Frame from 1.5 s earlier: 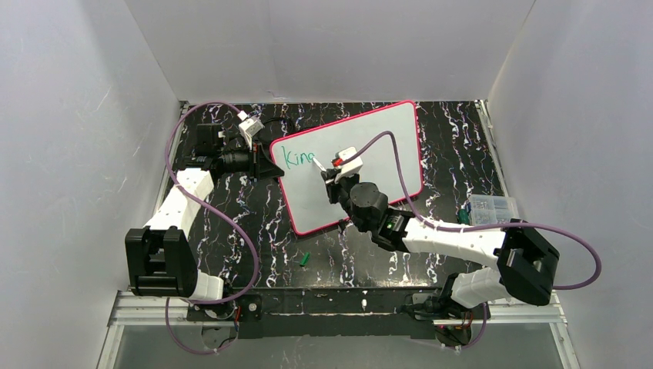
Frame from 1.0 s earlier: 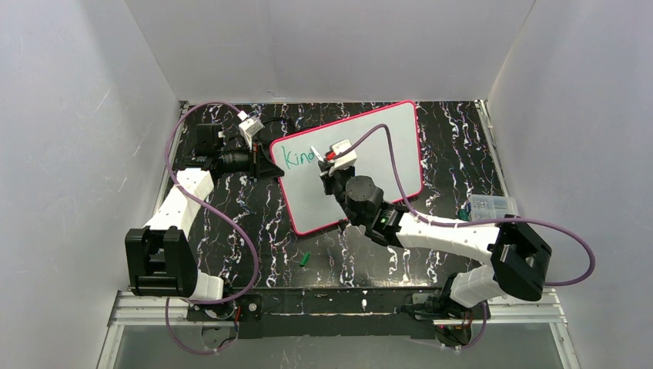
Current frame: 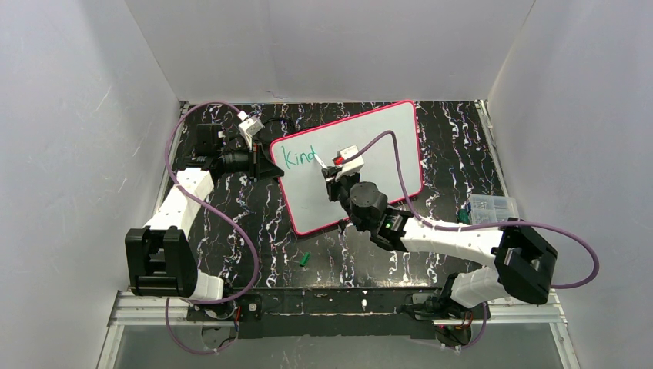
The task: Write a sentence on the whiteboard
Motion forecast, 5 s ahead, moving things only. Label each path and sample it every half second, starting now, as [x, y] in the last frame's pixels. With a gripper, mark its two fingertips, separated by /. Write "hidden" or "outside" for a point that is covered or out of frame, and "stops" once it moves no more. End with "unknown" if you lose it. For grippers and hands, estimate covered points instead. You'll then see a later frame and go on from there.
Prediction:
robot's right gripper: [326, 167]/[327, 167] [328, 169]/[329, 169] [330, 165]/[331, 164] [328, 164]/[329, 163] [331, 170]/[333, 169] [330, 168]/[331, 167] [329, 164]/[331, 163] [332, 163]/[334, 162] [336, 170]/[338, 169] stops

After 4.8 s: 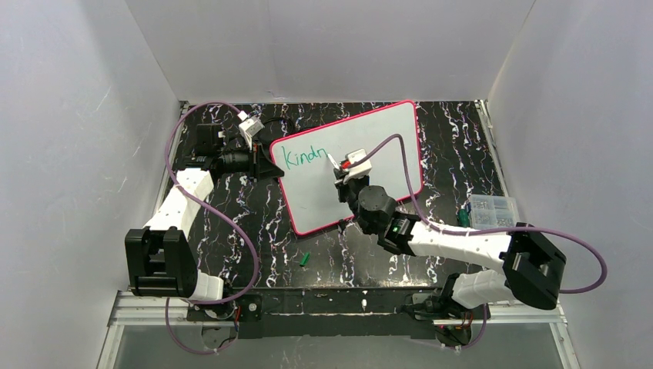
white marker pen: [336, 166] [335, 164] [338, 163] [337, 164] [337, 166] [338, 164] [341, 160] [344, 155] [342, 156] [345, 160] [347, 164]
robot's right gripper: [337, 167]/[338, 167] [336, 166]/[338, 165] [340, 164]/[341, 163] [336, 159]/[338, 158] [337, 165]/[338, 165] [341, 167]/[343, 166] [344, 164]/[345, 163] [346, 157]/[348, 156] [342, 155]/[343, 155] [346, 162]/[348, 162] [350, 166]/[351, 165]

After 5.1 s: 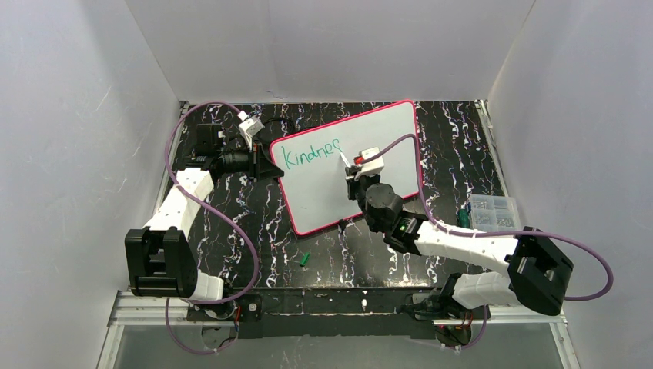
white marker pen: [348, 165] [344, 167] [351, 157] [350, 151] [349, 154] [354, 159] [354, 164] [359, 161] [368, 153] [368, 143] [368, 140]
robot's right gripper: [348, 167]/[350, 166] [345, 168]/[347, 167] [352, 158]/[354, 158] [351, 151]/[353, 150] [350, 155]/[352, 155] [354, 159]/[356, 158] [357, 165]/[358, 164] [353, 167]/[355, 166] [368, 156]/[370, 155] [369, 144]/[371, 144] [369, 140]/[371, 139]

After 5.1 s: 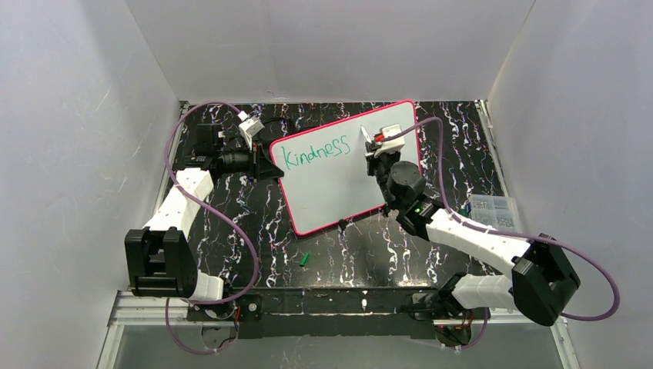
white marker pen: [368, 141] [374, 159] [374, 158] [374, 155] [375, 156] [376, 157] [379, 158] [379, 155] [381, 151] [382, 155] [382, 158]
robot's right gripper: [370, 141]/[371, 141] [376, 160]/[378, 160] [375, 158]/[377, 158] [376, 152]/[378, 152] [377, 155]/[379, 155] [379, 156]/[381, 156] [379, 158]/[381, 158] [380, 156]/[382, 155] [382, 150]/[384, 150] [378, 152]/[380, 152] [383, 159]/[384, 159]

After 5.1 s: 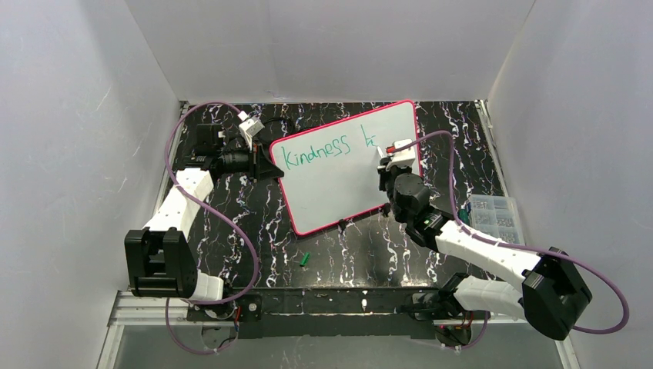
white marker pen: [383, 159] [382, 158] [378, 154] [379, 152] [380, 149] [380, 146] [382, 148] [389, 152] [392, 148] stops
robot's right gripper: [384, 159]/[386, 159] [385, 157]/[387, 156] [379, 155]/[380, 155] [380, 154]/[382, 154] [383, 151]/[385, 150] [382, 148]/[384, 148] [382, 147]/[384, 147] [396, 150]/[397, 149] [394, 147]/[396, 147] stops

